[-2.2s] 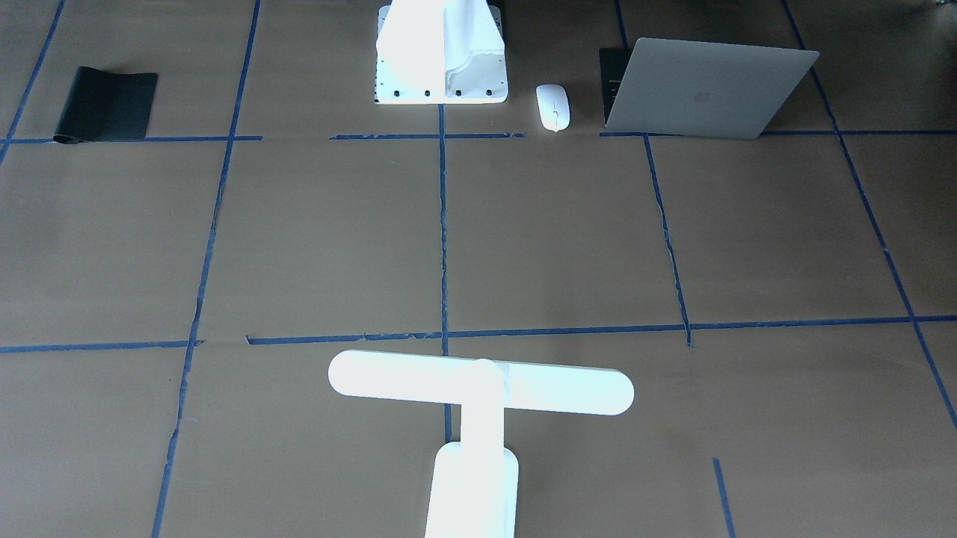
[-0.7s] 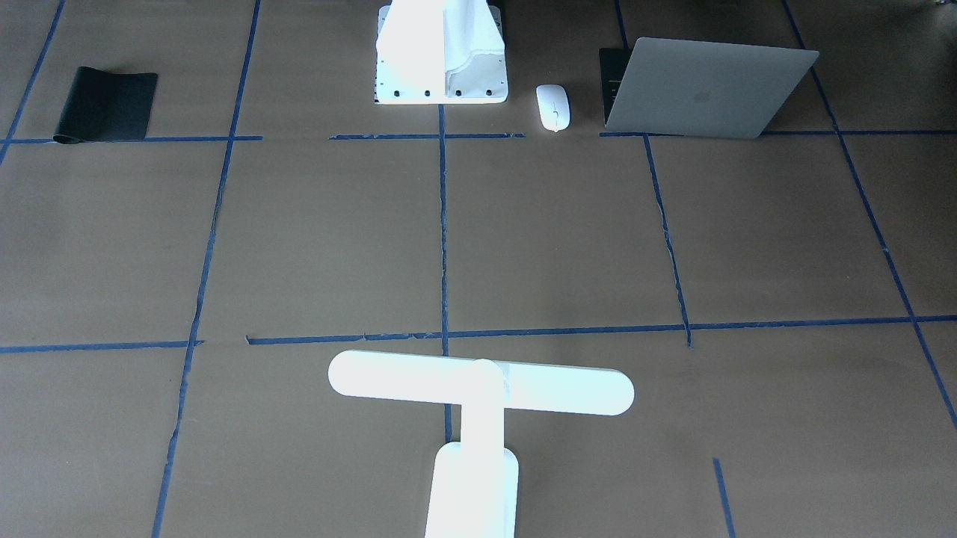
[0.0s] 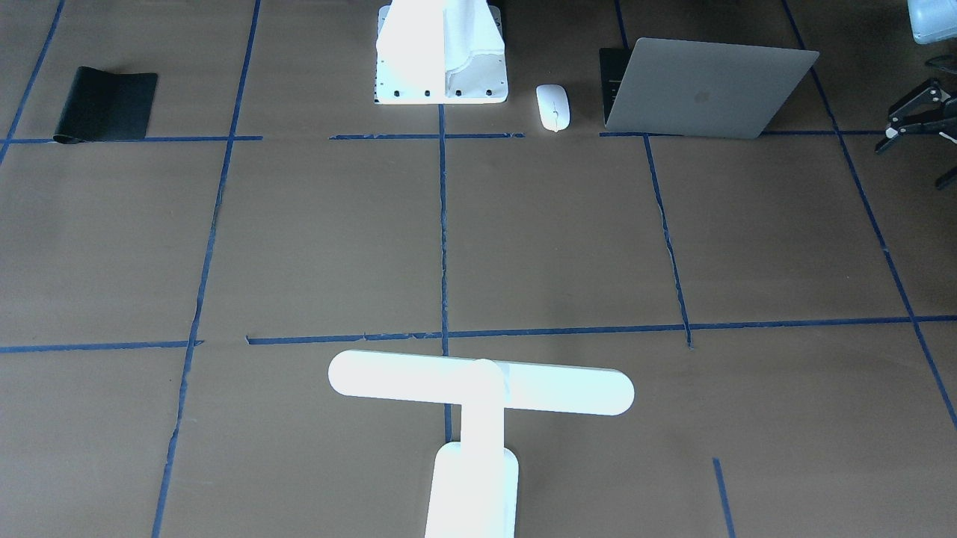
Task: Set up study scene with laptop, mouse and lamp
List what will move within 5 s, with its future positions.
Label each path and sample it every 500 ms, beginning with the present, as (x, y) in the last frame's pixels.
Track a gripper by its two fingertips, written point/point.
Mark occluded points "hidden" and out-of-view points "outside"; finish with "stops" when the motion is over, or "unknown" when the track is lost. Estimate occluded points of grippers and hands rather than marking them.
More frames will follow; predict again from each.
grey laptop: (703, 88) (703, 88) (703, 88) (703, 88) (703, 88) (703, 88) (700, 89) (661, 78) (662, 91) (688, 116) (710, 143)
robot's left gripper: (933, 184)/(877, 152) (835, 152)/(792, 107) (748, 102)/(719, 55) (718, 79)/(698, 31) (716, 72)/(699, 25) (708, 70)/(695, 33) (704, 64)/(698, 49) (708, 65)/(706, 62) (718, 73)/(717, 71) (734, 88)/(734, 86) (739, 116)/(738, 114)

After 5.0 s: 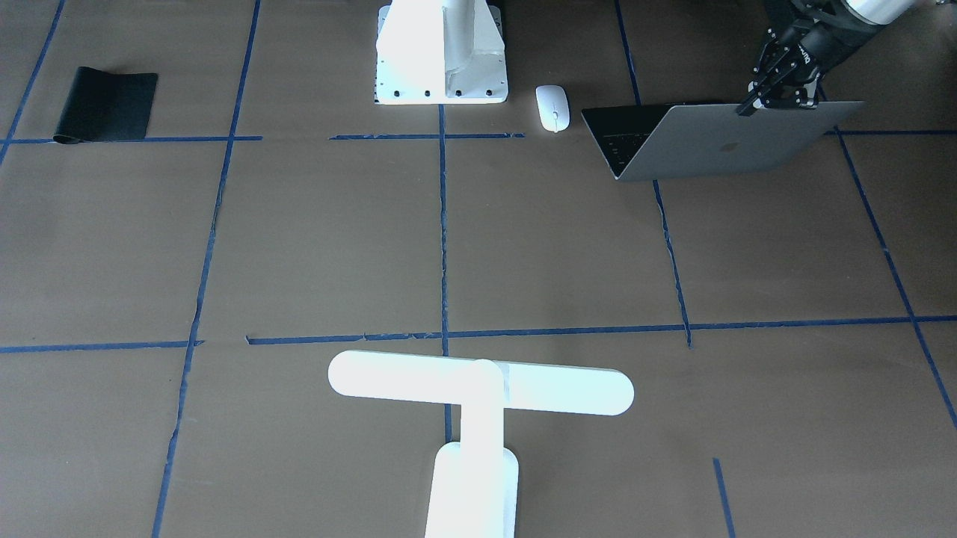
grey laptop: (712, 140) (681, 192) (638, 235) (571, 263) (519, 283) (495, 287) (480, 292) stops
robot's left gripper: (740, 114)/(739, 112) (705, 169)/(704, 167) (641, 228)/(641, 226) (550, 277)/(550, 274) (474, 279)/(473, 275) (452, 295)/(451, 290) (462, 319)/(460, 314) (463, 342)/(461, 336) (454, 348)/(449, 334) (454, 349)/(444, 316) (527, 296)/(514, 261)

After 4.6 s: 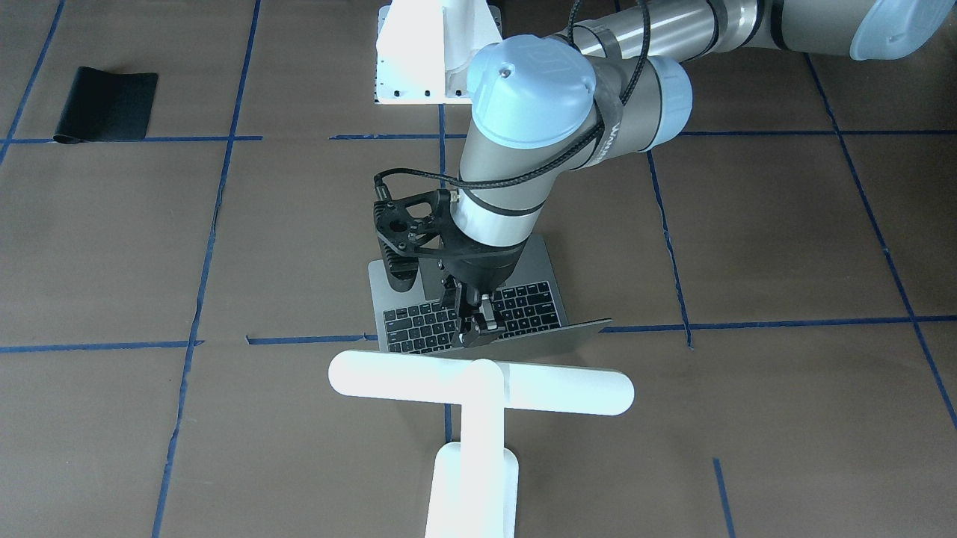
robot's left gripper: (461, 341)/(451, 307) (561, 274)/(546, 240) (692, 249)/(664, 206) (822, 252)/(776, 206) (851, 219)/(789, 185) (803, 179)/(741, 160) (772, 166)/(712, 147) (764, 160)/(705, 141) (763, 158)/(704, 138) (763, 153)/(703, 133) (765, 147)/(706, 126)
robot's right gripper: outside outside outside outside outside outside (32, 115)/outside (56, 125)/(14, 133) (74, 118)/(33, 126) (79, 121)/(43, 128) (76, 119)/(61, 123)

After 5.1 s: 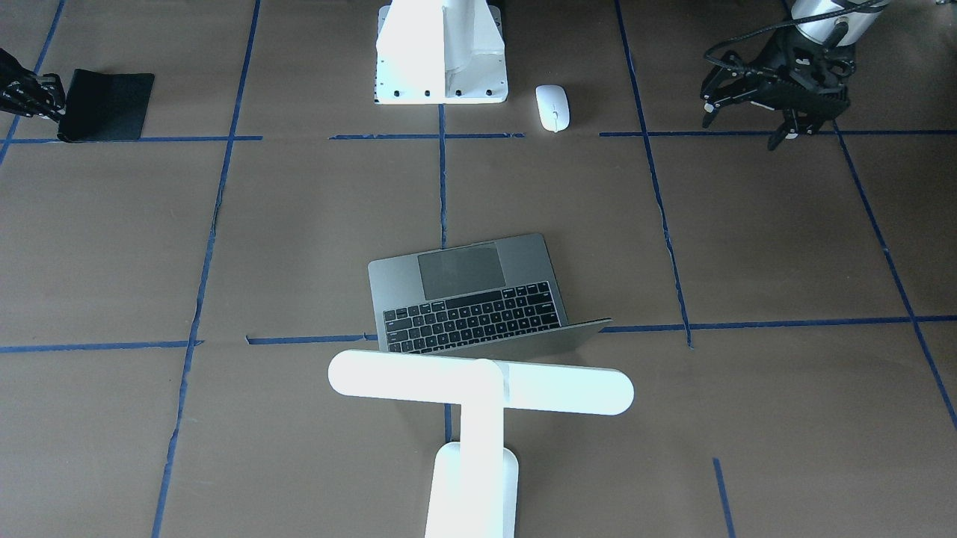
black mouse pad: (106, 106) (116, 108) (143, 137) (202, 208) (251, 266) (280, 298) (308, 330) (299, 330) stops
robot's left gripper: (766, 146)/(706, 126) (766, 146)/(707, 126) (766, 146)/(706, 126) (764, 145)/(705, 125) (763, 144)/(704, 123) (763, 145)/(703, 124) (761, 145)/(702, 124) (761, 145)/(701, 124) (752, 142)/(693, 123) (693, 126)/(636, 115) (631, 102)/(580, 99)
robot's right gripper: (74, 119)/(65, 122) (82, 119)/(81, 120) (111, 147)/(110, 147) (161, 215)/(160, 215) (238, 272)/(237, 272) (280, 320)/(279, 320) (270, 337)/(269, 337) (265, 339)/(256, 341) (257, 329)/(206, 338) (210, 313)/(156, 323) (101, 258)/(44, 274)

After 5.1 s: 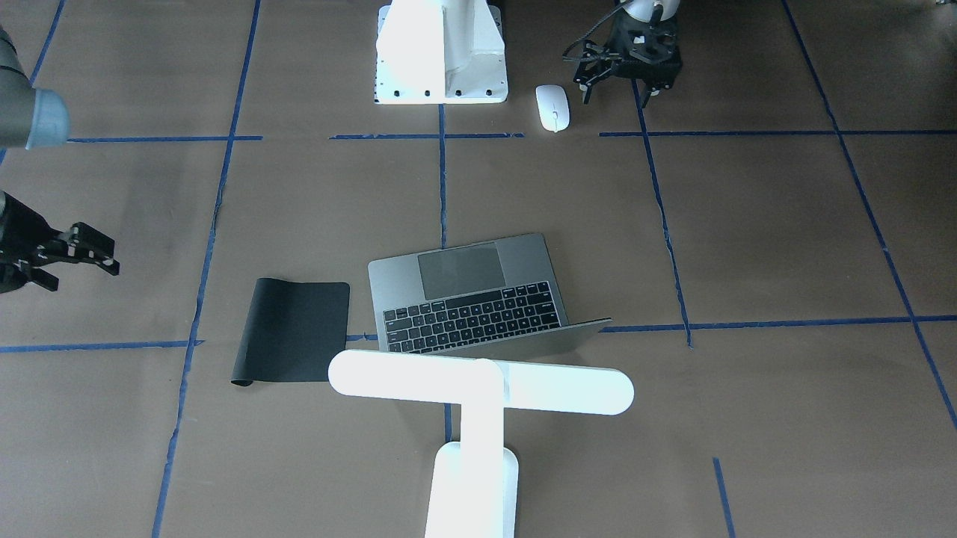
white computer mouse: (553, 106) (553, 106) (553, 106) (553, 106) (553, 106) (551, 106) (541, 111) (519, 126) (475, 158) (396, 221) (355, 262)
robot's left gripper: (620, 94)/(570, 94) (595, 74)/(550, 77) (587, 79)/(543, 82) (574, 93)/(531, 93) (574, 100)/(532, 100) (562, 105)/(533, 105) (560, 102)/(532, 102) (545, 111)/(513, 110) (495, 154)/(461, 154) (413, 218)/(375, 220) (340, 280)/(301, 282)
robot's right gripper: (71, 238)/(12, 254) outside outside outside outside stops

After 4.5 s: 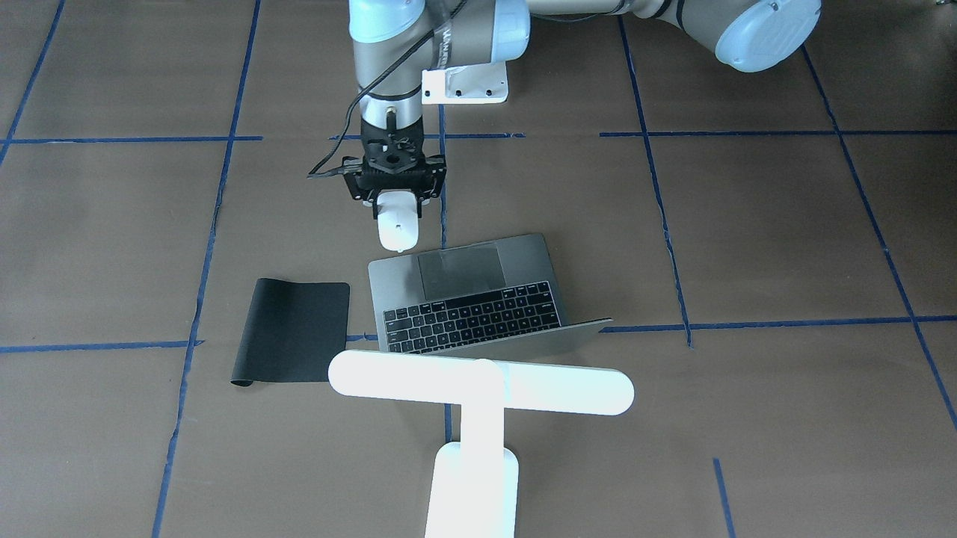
white computer mouse: (398, 220) (356, 260) (315, 301) (300, 317) stops
robot's left gripper: (417, 215)/(379, 216) (341, 278)/(302, 280) (324, 304)/(285, 308) (313, 294)/(259, 299) (294, 274)/(234, 278) (315, 234)/(254, 237) (447, 203)/(391, 191) (588, 214)/(540, 184) (744, 203)/(690, 171) (934, 167)/(870, 151) outside/(956, 123)

